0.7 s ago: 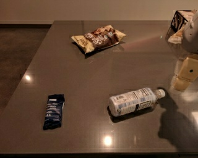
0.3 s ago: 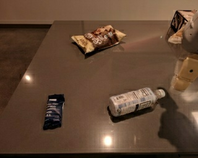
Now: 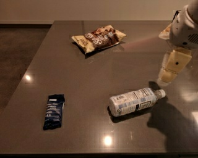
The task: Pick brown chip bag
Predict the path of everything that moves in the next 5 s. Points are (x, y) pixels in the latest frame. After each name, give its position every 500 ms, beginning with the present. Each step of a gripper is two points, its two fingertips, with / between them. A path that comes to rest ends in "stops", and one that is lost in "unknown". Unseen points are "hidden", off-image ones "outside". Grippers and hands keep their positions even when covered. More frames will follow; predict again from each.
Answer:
brown chip bag: (99, 39) (99, 39) (99, 39) (99, 39) (99, 39) (99, 39) (99, 39) (98, 39) (99, 38) (100, 37) (103, 37)
robot gripper: (162, 85)/(160, 36) (138, 72)/(141, 31) (120, 64)/(124, 28) (112, 60)/(116, 27) (105, 58)/(110, 27) (99, 58)/(104, 28) (94, 60)/(98, 31) (89, 56)/(93, 33) (88, 51)/(91, 35) (90, 45)/(91, 35) (92, 39)/(92, 32)

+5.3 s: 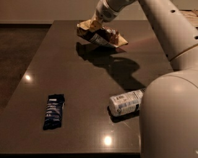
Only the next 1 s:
brown chip bag: (101, 35) (97, 32) (93, 28)
robot gripper: (91, 31)/(91, 26) (90, 24)/(90, 17) (89, 14)/(88, 7)

